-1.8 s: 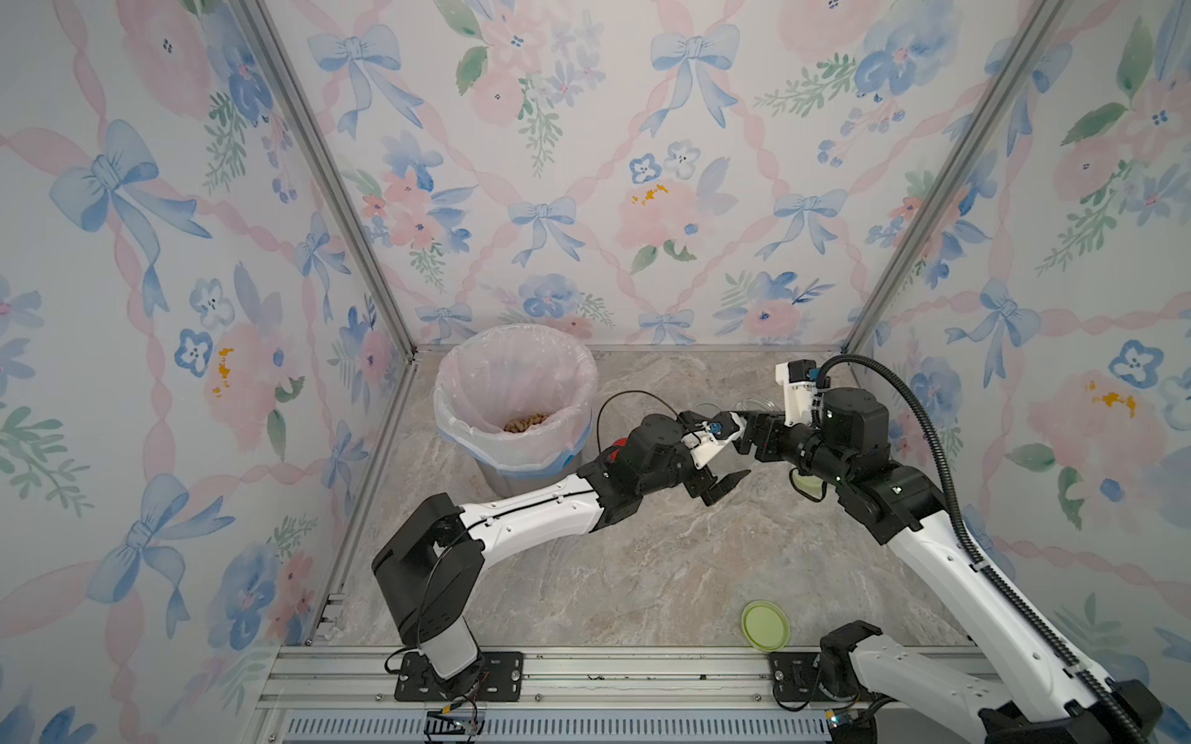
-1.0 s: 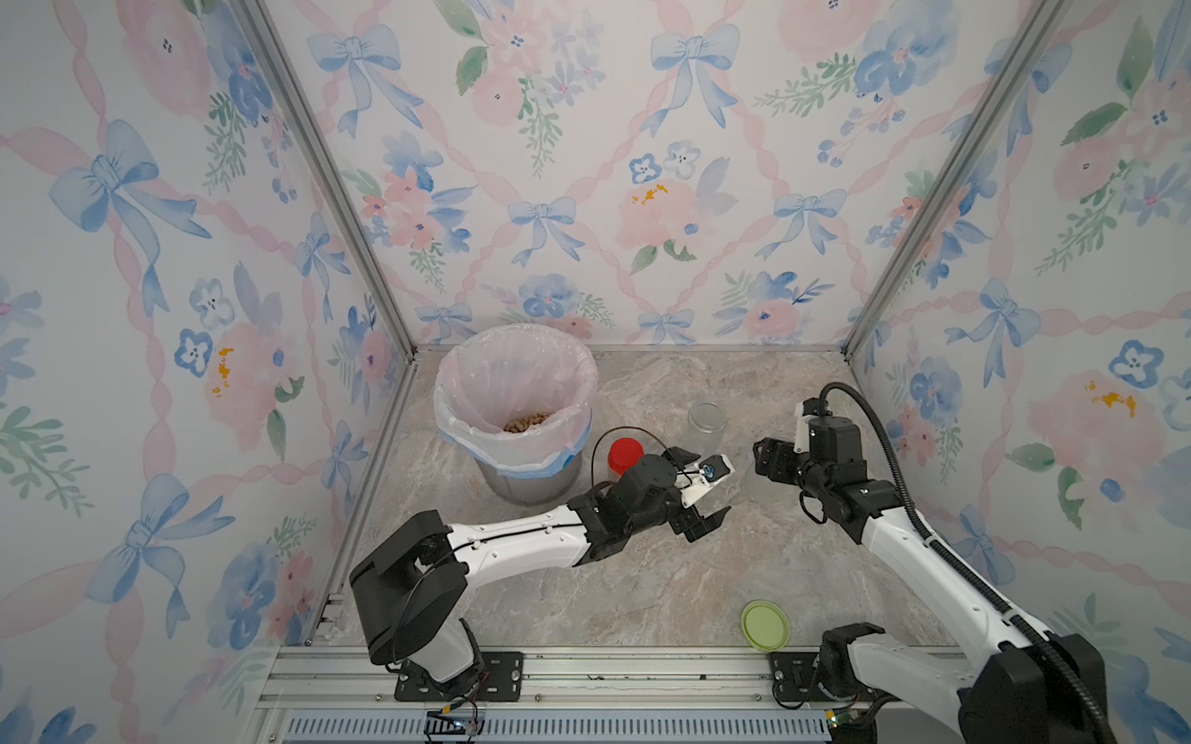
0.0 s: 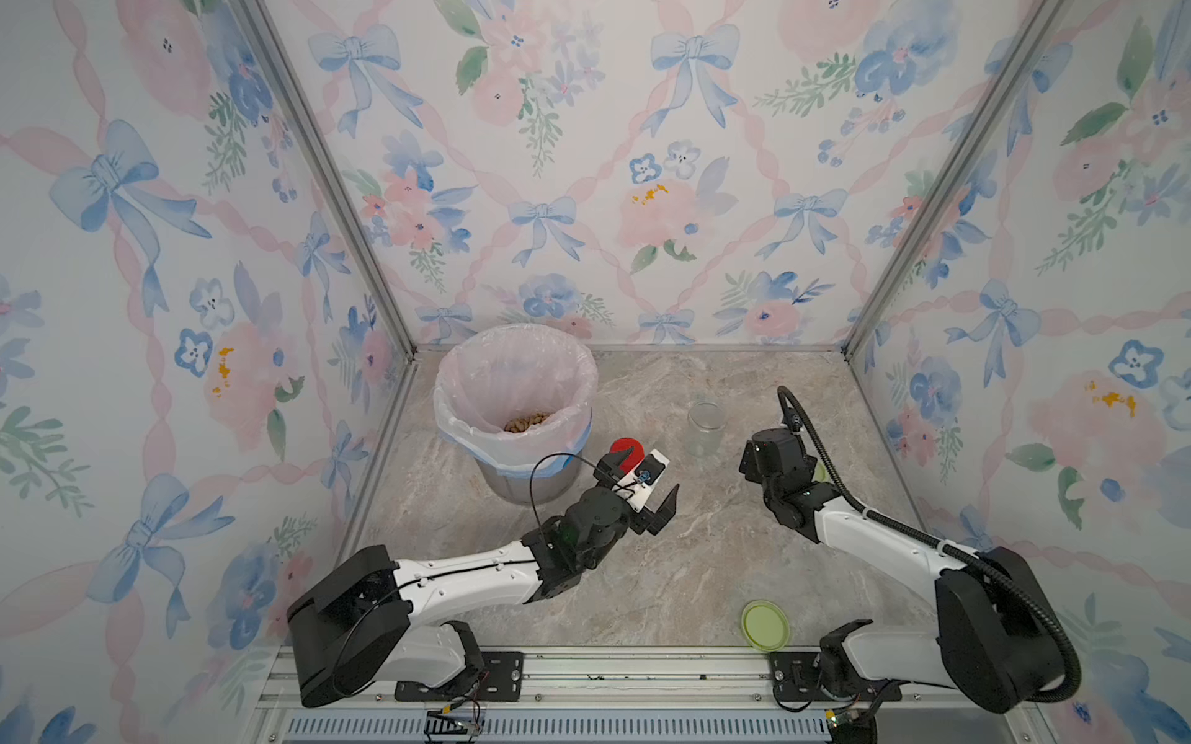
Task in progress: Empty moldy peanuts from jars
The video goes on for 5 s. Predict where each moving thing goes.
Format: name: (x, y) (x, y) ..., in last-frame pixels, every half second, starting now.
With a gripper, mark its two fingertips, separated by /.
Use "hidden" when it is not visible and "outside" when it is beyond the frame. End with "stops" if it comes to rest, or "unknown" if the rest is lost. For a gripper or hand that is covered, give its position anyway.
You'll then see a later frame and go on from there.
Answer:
red lid: (625, 454) (625, 454) (625, 454) (625, 454) (625, 454) (625, 454) (625, 454) (628, 451) (642, 439) (656, 427) (668, 430)
clear peanut jar: (625, 472) (625, 472) (625, 472) (625, 472) (625, 472) (625, 472) (625, 472) (627, 470) (637, 461) (647, 451) (656, 456)
robot's left gripper: (634, 449)/(676, 486) (622, 452)/(666, 486) (619, 452)/(664, 484) (617, 453)/(662, 485) (610, 455)/(655, 486) (607, 460)/(651, 497) (586, 481)/(629, 515) (572, 485)/(617, 514) (574, 487)/(619, 516) (598, 482)/(638, 521) (637, 445)/(676, 484)
robot's right gripper: (754, 446)/(794, 456) (746, 449)/(785, 460) (745, 451)/(784, 462) (745, 451)/(792, 467) (747, 442)/(796, 457) (696, 405)/(747, 405) (620, 456)/(660, 439) (606, 472)/(645, 453) (612, 466)/(637, 455) (634, 445)/(661, 440) (651, 447)/(676, 446)

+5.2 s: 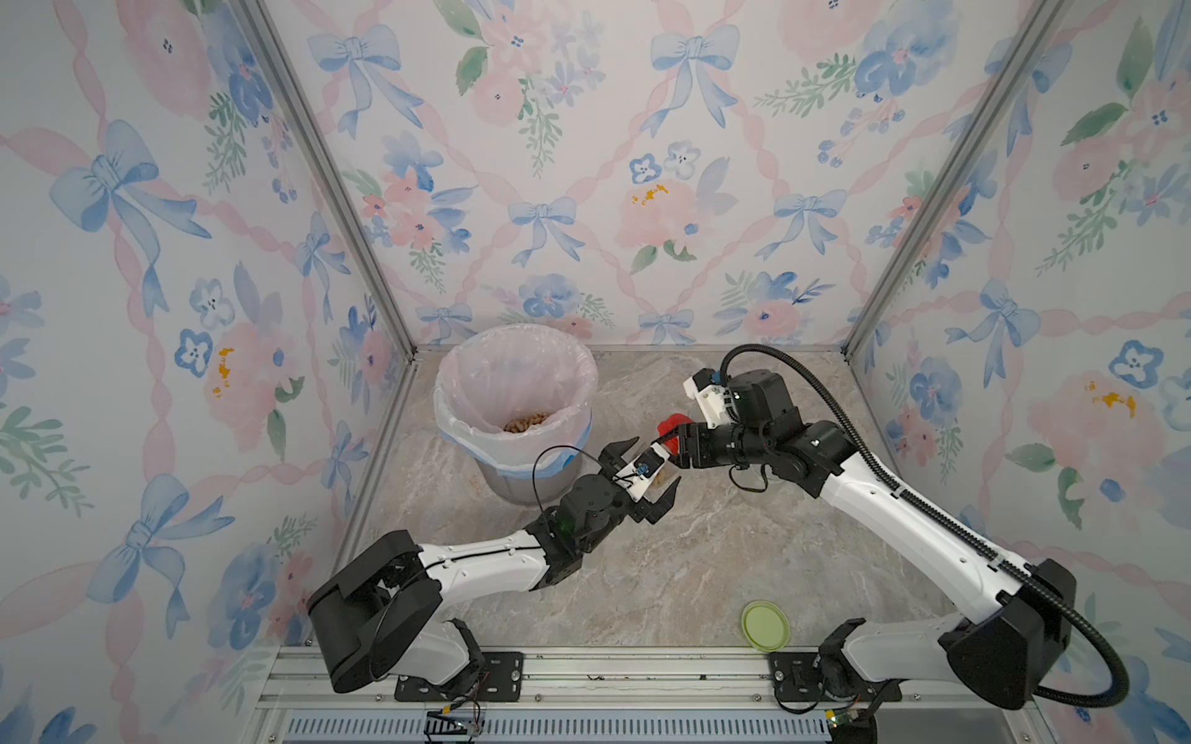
red lid: (674, 432) (673, 432) (670, 432) (666, 445) (663, 443) (666, 443) (666, 441) (667, 442) (670, 458) (677, 461) (664, 440)
robot's left gripper: (639, 439)/(678, 478) (653, 440)/(677, 467) (651, 441)/(674, 468) (638, 446)/(661, 473) (625, 438)/(644, 464) (627, 436)/(644, 462) (628, 434)/(645, 459) (629, 433)/(645, 458) (640, 454)/(658, 486) (650, 460)/(667, 494) (625, 431)/(646, 459)
robot's right gripper: (654, 447)/(678, 445) (654, 448)/(677, 445) (649, 448)/(684, 445) (670, 398)/(704, 408) (674, 424)/(702, 443) (656, 431)/(683, 449) (650, 440)/(678, 454) (651, 442)/(675, 453) (663, 472)/(678, 455) (678, 460)/(694, 428) (683, 414)/(713, 423)

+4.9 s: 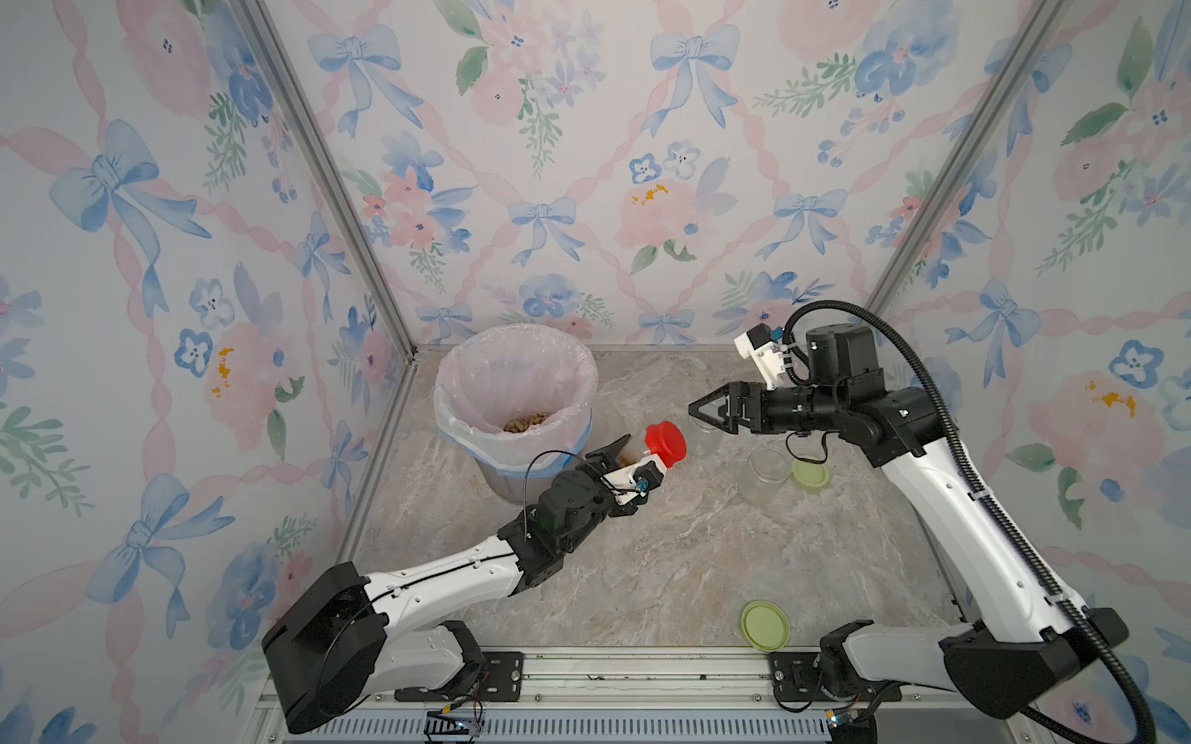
robot's left gripper: (630, 438)/(650, 468) (618, 425)/(639, 452) (621, 425)/(641, 452) (630, 440)/(650, 471) (647, 461)/(664, 496) (645, 449)/(663, 483) (639, 436)/(656, 466) (636, 434)/(653, 465) (637, 435)/(654, 466) (642, 438)/(659, 469) (648, 451)/(665, 485)
robot's right gripper: (690, 410)/(717, 412) (656, 416)/(686, 434) (643, 425)/(669, 439) (650, 457)/(668, 442) (670, 481)/(683, 445) (715, 448)/(739, 416) (674, 418)/(705, 431) (667, 428)/(699, 441) (663, 436)/(690, 447) (666, 443)/(690, 445) (679, 464)/(692, 445)

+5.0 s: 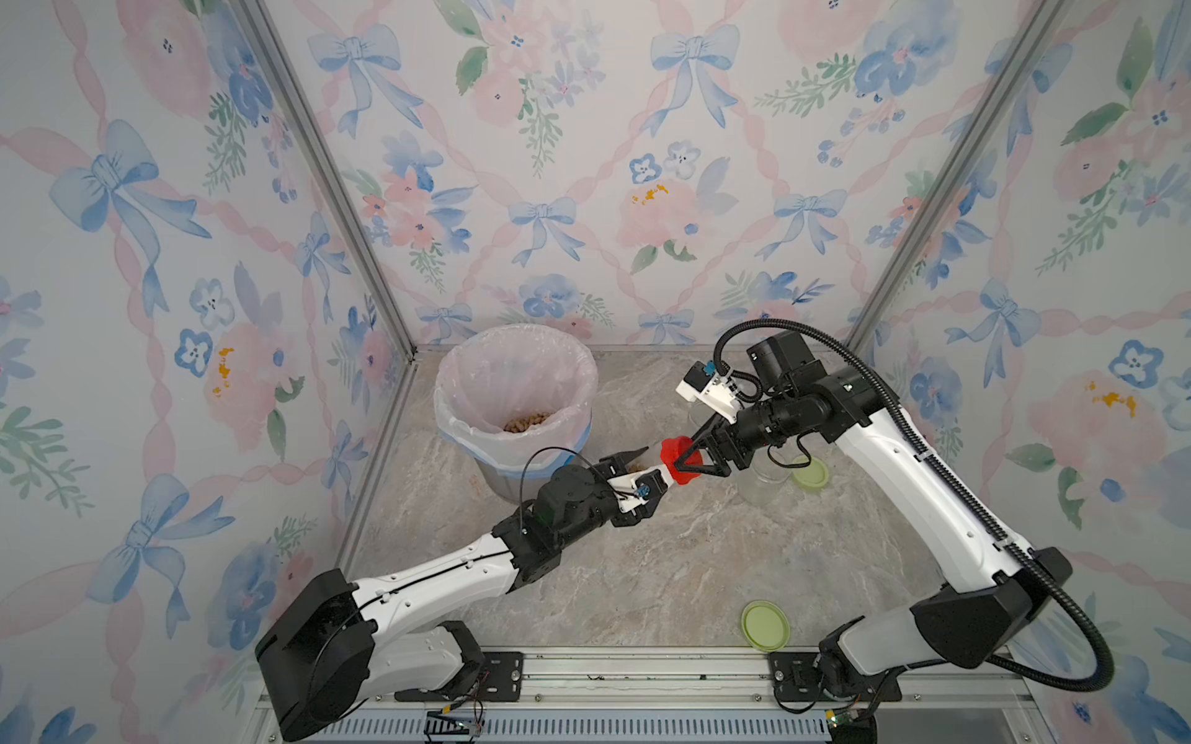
red lid: (681, 459) (672, 456) (661, 441) (661, 439) (661, 439) (661, 440) (665, 451) (669, 453) (661, 439) stops
clear peanut jar: (651, 471) (642, 469) (633, 456) (633, 453) (633, 452) (633, 454) (635, 462) (639, 464) (633, 453) stops
robot's left gripper: (648, 451)/(665, 485) (641, 448)/(659, 483) (623, 434)/(643, 465) (621, 430)/(639, 459) (621, 429)/(638, 458) (620, 429)/(637, 458) (633, 446)/(650, 480) (639, 447)/(657, 482) (628, 434)/(648, 468) (617, 423)/(636, 453) (618, 423)/(637, 453)
robot's right gripper: (679, 464)/(692, 445) (695, 451)/(704, 430) (693, 421)/(716, 432) (662, 426)/(688, 445) (649, 426)/(676, 445) (649, 431)/(672, 445) (666, 456)/(682, 447) (683, 449)/(693, 433) (712, 398)/(734, 400) (669, 409)/(692, 431) (647, 417)/(673, 439)

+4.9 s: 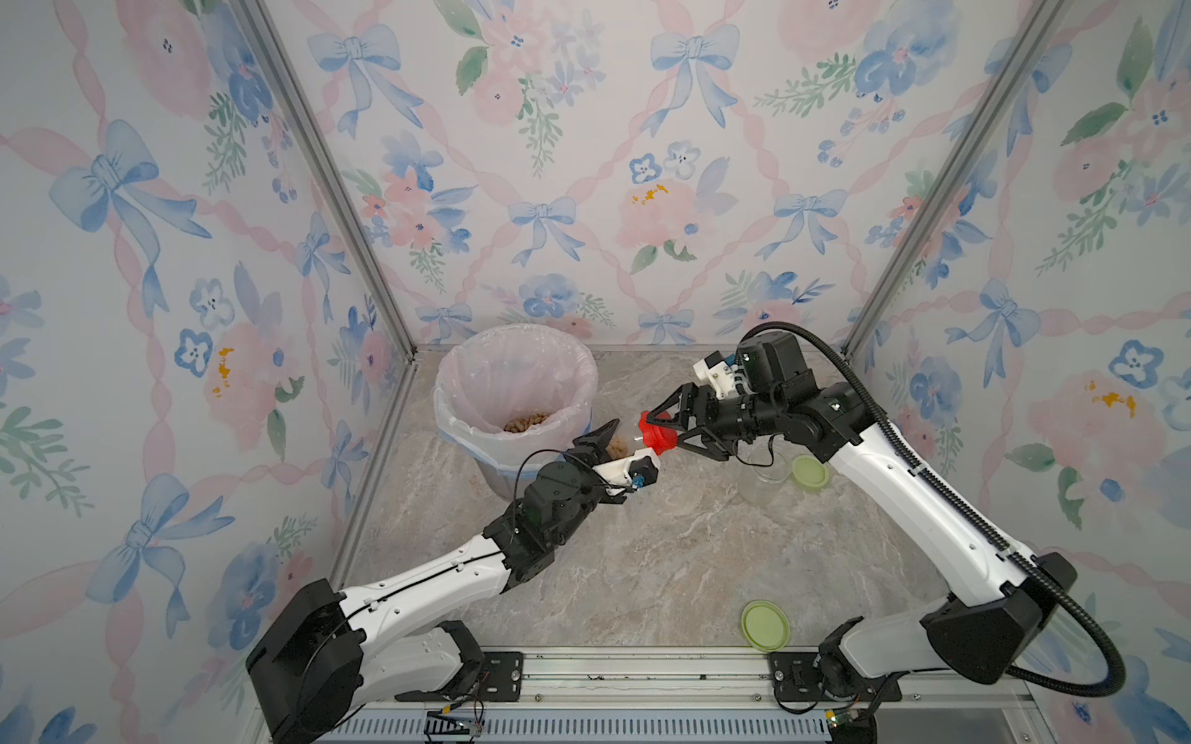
red lid: (657, 432) (659, 432) (661, 433) (685, 428) (696, 441) (685, 506) stops
clear peanut jar: (631, 445) (631, 445) (633, 445) (623, 446) (614, 443) (607, 426) (576, 386) (561, 363) (553, 350) (518, 354) (476, 378)
robot's left gripper: (618, 423)/(637, 453) (619, 422)/(637, 452) (620, 423)/(638, 453) (621, 432)/(641, 466) (615, 427)/(638, 461) (593, 407)/(623, 442) (551, 376)/(589, 402) (535, 367)/(573, 391) (522, 354)/(560, 378) (495, 347)/(524, 373) (465, 358)/(473, 392)
robot's right gripper: (648, 419)/(674, 441) (646, 418)/(672, 440) (647, 425)/(669, 439) (672, 427)/(688, 432) (684, 441)/(704, 445) (669, 506)/(697, 501) (674, 511)/(703, 503) (672, 512)/(704, 502) (670, 502)/(713, 491) (680, 479)/(726, 468) (688, 462)/(733, 454)

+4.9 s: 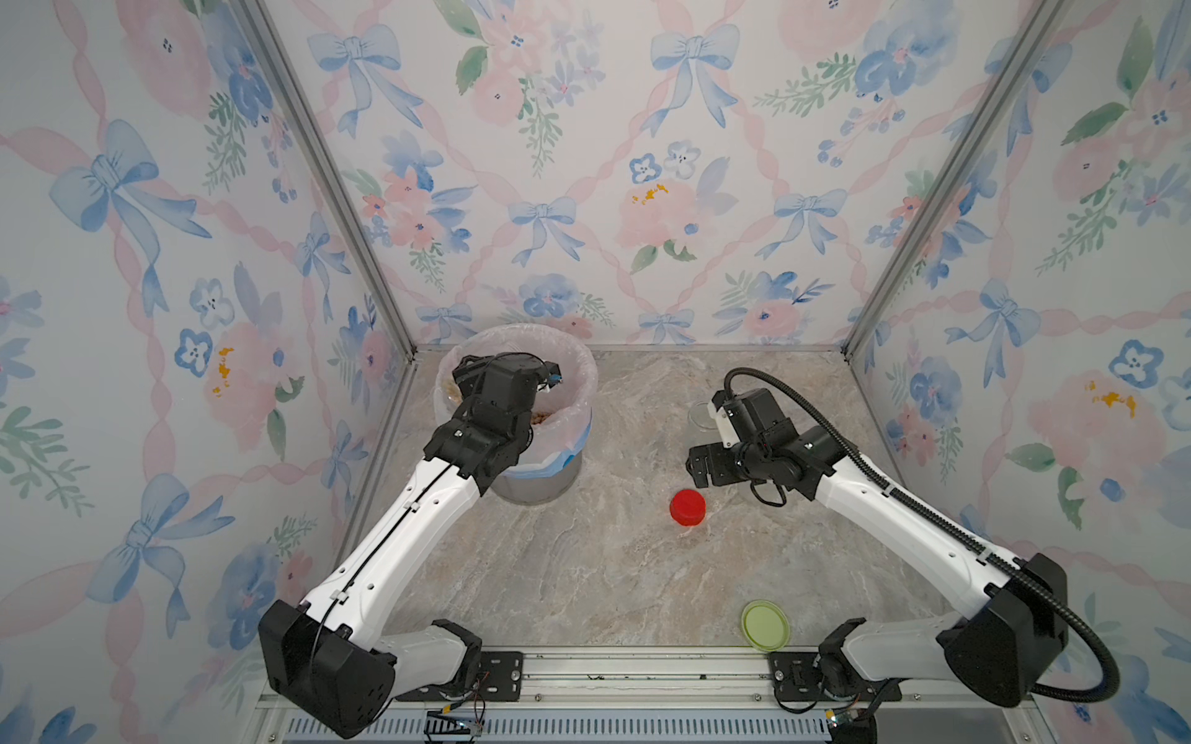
clear peanut jar: (476, 379) (476, 374) (479, 374) (478, 382) (469, 389) (489, 371) (562, 379) (622, 404) (636, 412) (653, 420) (657, 424)
robot's left gripper: (468, 360)/(480, 393) (471, 348)/(469, 384) (480, 342)/(477, 378) (483, 362)/(477, 397) (469, 360)/(466, 397) (461, 363)/(470, 399) (531, 329)/(562, 364) (612, 399)/(639, 431) (625, 409)/(651, 440) (639, 418)/(664, 450) (646, 423)/(671, 456)
robot's right gripper: (688, 466)/(734, 457) (689, 456)/(733, 450) (688, 452)/(731, 446) (688, 450)/(731, 444) (687, 446)/(730, 440) (680, 445)/(723, 439) (673, 434)/(706, 424) (682, 428)/(705, 417) (666, 440)/(692, 422) (646, 439)/(672, 420) (635, 435)/(663, 415)

